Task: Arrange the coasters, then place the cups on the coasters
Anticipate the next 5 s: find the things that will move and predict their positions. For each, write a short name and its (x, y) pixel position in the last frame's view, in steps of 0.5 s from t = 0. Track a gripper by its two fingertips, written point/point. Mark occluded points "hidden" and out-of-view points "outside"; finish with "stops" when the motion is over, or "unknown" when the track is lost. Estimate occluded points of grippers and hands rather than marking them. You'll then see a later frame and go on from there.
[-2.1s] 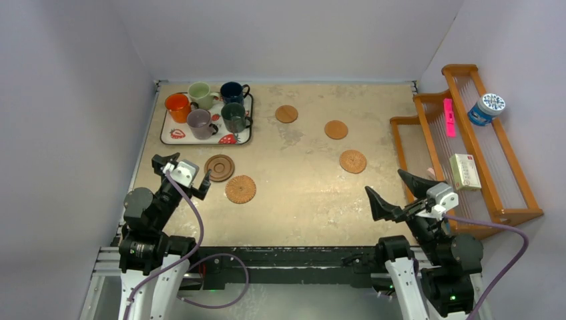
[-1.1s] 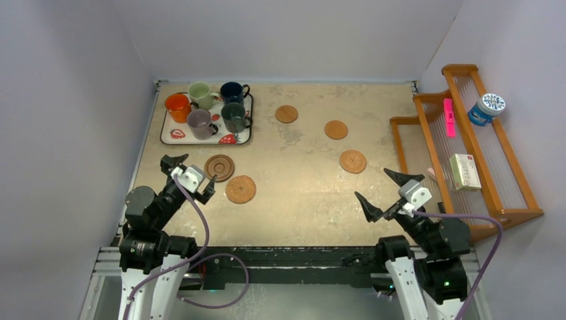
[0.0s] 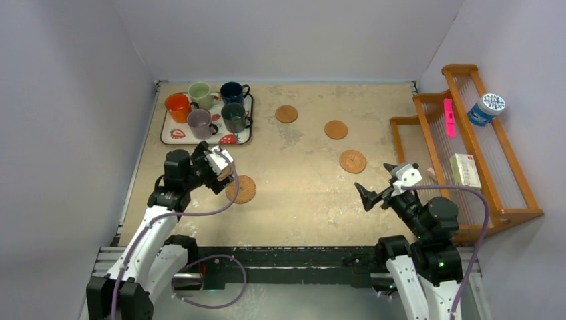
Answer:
woven round coaster: (241, 189) (241, 189) (241, 189) (241, 188) (246, 182) hidden (293, 185) stops
robot's left gripper: (214, 153)/(231, 175) (223, 157)/(236, 180) (230, 164)/(238, 189) (236, 168)/(241, 193) (248, 164)/(252, 189) (278, 162)/(277, 187) (303, 164)/(302, 190) (247, 113)/(265, 137) (227, 134)/(246, 154) (223, 135)/(243, 154) (221, 133)/(242, 151)
robot's right gripper: (356, 181)/(382, 163) (356, 180)/(383, 163) (356, 181)/(383, 163) (356, 181)/(383, 163) (355, 182)/(382, 164) (354, 177)/(379, 159) (356, 136)/(384, 123) (342, 89)/(368, 81) (302, 89)/(323, 79) (286, 112)/(304, 101) (283, 125)/(299, 112)

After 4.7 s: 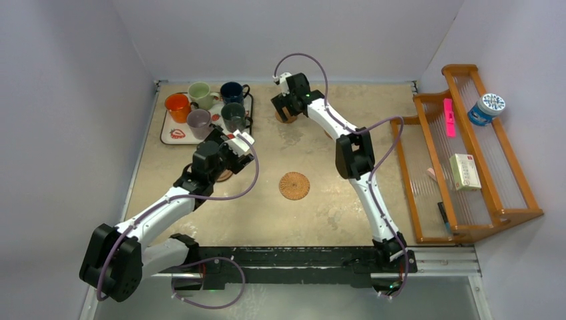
plain wooden coaster: (287, 114) (281, 129) (281, 134) (281, 135) (281, 137) (281, 137) (285, 133) (288, 127) stops
robot's right gripper: (283, 117)/(301, 105) (279, 133)/(294, 119) (281, 139)/(296, 124) (288, 131)/(304, 114) (289, 135)/(305, 120) (287, 129)/(304, 115) (288, 125)/(306, 112) (290, 114)/(307, 100) (301, 132)/(318, 112) (297, 177)/(307, 155) (291, 183)/(300, 161)

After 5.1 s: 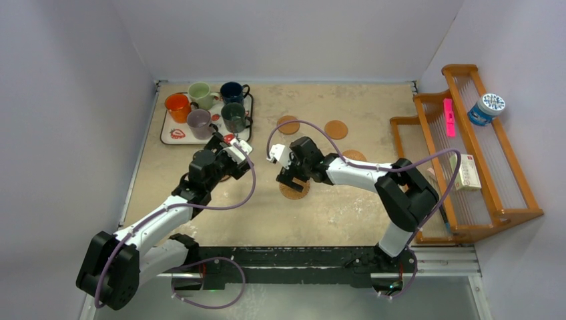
woven round coaster: (294, 186) (313, 200) (314, 200) (316, 201) (316, 201) (316, 201) (316, 201) (316, 201) (316, 201) (298, 201) (290, 196)
robot's right gripper: (292, 184)/(300, 161) (311, 197)/(316, 173) (328, 143)/(345, 124) (338, 126)/(357, 113) (341, 117)/(360, 106) (347, 112)/(368, 102) (320, 125)/(341, 111) (320, 159)/(336, 139) (326, 188)/(333, 165) (304, 194)/(307, 170) (299, 177)/(308, 154)

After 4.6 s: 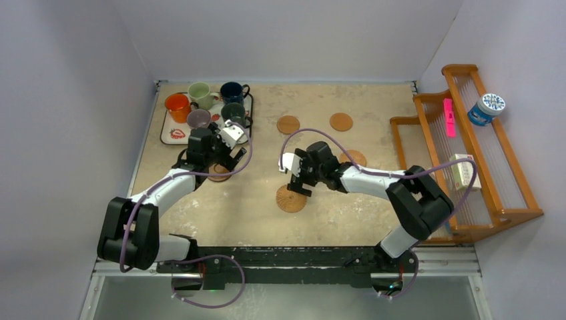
plain wooden coaster: (288, 125) (288, 125) (288, 125) hidden hidden hidden hidden hidden hidden (297, 114) (297, 114)
robot's left gripper: (220, 138)/(239, 155) (244, 142)/(259, 164) (268, 119)/(285, 138) (268, 115)/(282, 133) (275, 105)/(288, 123) (281, 97)/(294, 115) (282, 92)/(296, 108) (280, 92)/(294, 107) (279, 93)/(294, 108) (267, 72)/(286, 92) (223, 130)/(241, 148)
robot's right gripper: (296, 188)/(301, 165) (309, 161)/(322, 139) (343, 142)/(365, 129) (346, 138)/(369, 127) (342, 114)/(364, 104) (340, 113)/(360, 103) (340, 114)/(360, 103) (343, 108)/(363, 99) (346, 105)/(366, 96) (353, 87)/(377, 76) (351, 133)/(373, 119)

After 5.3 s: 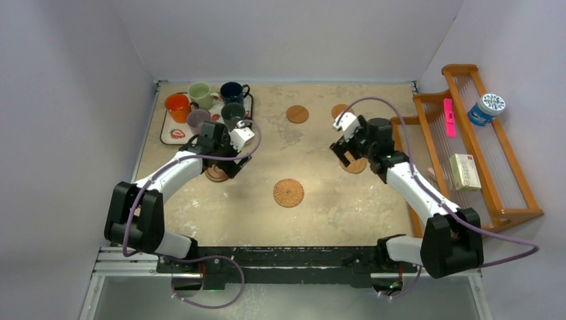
woven round coaster: (288, 193) (288, 193) (288, 193) (288, 193) (287, 191) (270, 159) (274, 153) (280, 149) stops
dark ringed wooden coaster: (219, 168) (219, 168) (219, 168) (219, 168) (219, 168) (219, 168) (221, 169) (223, 170) (250, 177) (280, 189) (305, 199)
robot's left gripper: (224, 152)/(240, 170) (225, 160)/(238, 179) (221, 162)/(235, 181) (220, 158)/(234, 175) (221, 158)/(235, 176) (222, 162)/(234, 182) (226, 172)/(235, 192) (235, 170)/(241, 190) (263, 181)/(261, 202) (291, 196)/(284, 217) (319, 205)/(311, 225)
robot's right gripper: (336, 152)/(354, 133) (297, 172)/(306, 150) (287, 172)/(295, 149) (287, 174)/(293, 149) (289, 187)/(293, 164) (273, 154)/(283, 133) (290, 136)/(305, 116) (305, 127)/(324, 106) (320, 120)/(341, 102) (343, 118)/(367, 105) (363, 122)/(389, 113)

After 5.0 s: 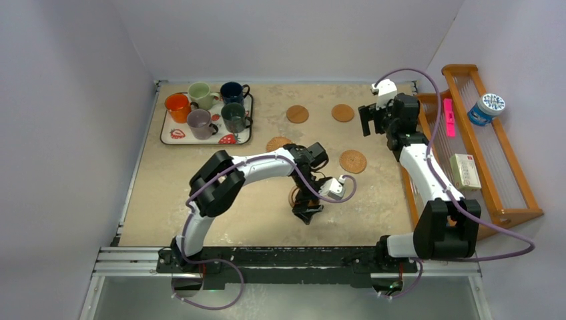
woven round coaster: (353, 161) (353, 161) (353, 161) hidden hidden hidden (353, 161) (353, 161) (356, 160) (363, 154) hidden
dark ringed wooden coaster: (304, 199) (318, 202) (321, 202) (321, 202) (321, 199) (322, 192) (322, 187) stops
robot's left gripper: (318, 205)/(310, 225) (336, 197)/(333, 218) (314, 141)/(319, 166) (250, 126)/(267, 144) (242, 118)/(261, 134) (242, 121)/(261, 136) (242, 121)/(262, 137) stops
robot's right gripper: (363, 122)/(388, 113) (363, 126)/(389, 118) (354, 146)/(375, 131) (327, 176)/(337, 153) (321, 191)/(328, 168) (318, 182)/(327, 159) (316, 175)/(328, 153) (333, 152)/(351, 133) (349, 159)/(366, 142) (356, 151)/(374, 136) (361, 149)/(380, 134)

